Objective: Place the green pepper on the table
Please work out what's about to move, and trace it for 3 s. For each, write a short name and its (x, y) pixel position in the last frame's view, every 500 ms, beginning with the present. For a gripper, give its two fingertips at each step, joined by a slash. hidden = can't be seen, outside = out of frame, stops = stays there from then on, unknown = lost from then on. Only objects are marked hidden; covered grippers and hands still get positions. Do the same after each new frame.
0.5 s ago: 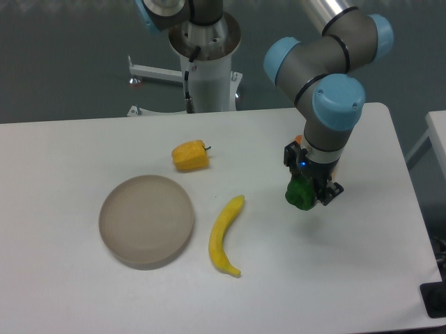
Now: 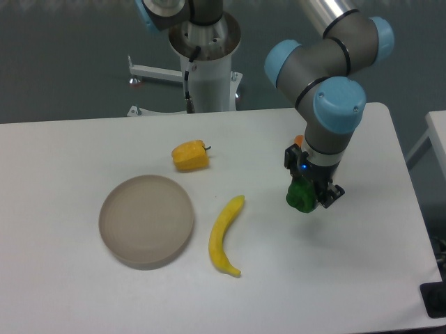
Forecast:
green pepper: (305, 193) (299, 210) (293, 226) (292, 233) stops
gripper: (305, 195)/(304, 194) (304, 219)/(303, 218) (294, 236)/(283, 222) (313, 238)/(287, 209) (318, 208)/(290, 179) (321, 204)/(293, 175) (323, 200)/(295, 172)

